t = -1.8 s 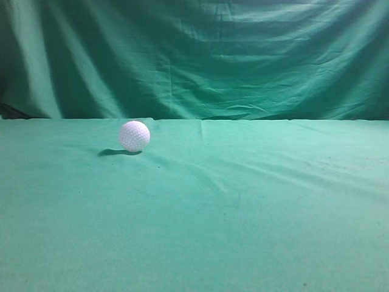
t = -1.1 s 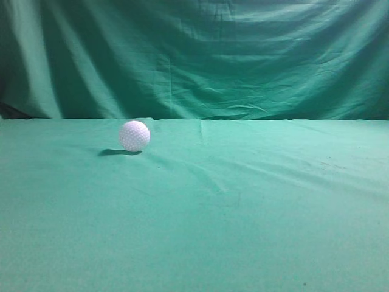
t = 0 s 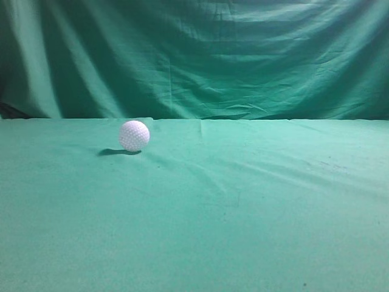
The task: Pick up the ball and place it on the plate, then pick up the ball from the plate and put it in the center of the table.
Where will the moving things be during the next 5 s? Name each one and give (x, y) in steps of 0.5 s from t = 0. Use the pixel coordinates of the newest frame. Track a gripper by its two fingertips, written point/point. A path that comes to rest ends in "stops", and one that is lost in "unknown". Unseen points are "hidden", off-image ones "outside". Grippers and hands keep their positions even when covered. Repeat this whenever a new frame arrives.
white dimpled ball: (134, 136) (134, 136) (134, 136) (134, 136) (134, 136) (133, 136) (125, 109) (93, 81) hidden hidden hidden
left gripper: outside outside outside (86, 61)/(97, 58) (108, 105)/(150, 109) (115, 138)/(156, 146) (113, 115)/(145, 121) (87, 87)/(112, 90) outside outside outside

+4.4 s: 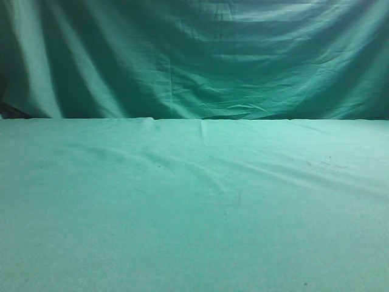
white dimpled ball: hidden hidden hidden hidden hidden (174, 157) (267, 160) (313, 161) stops

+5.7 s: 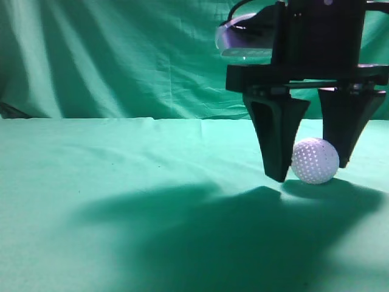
white dimpled ball: (315, 161) (304, 145) (201, 64) (127, 123) (125, 135) stops
right gripper: (278, 180)/(342, 167) (281, 169)/(325, 162) (183, 77)/(217, 80) (109, 138)/(144, 135) (90, 143)/(148, 137) outside outside outside outside outside outside

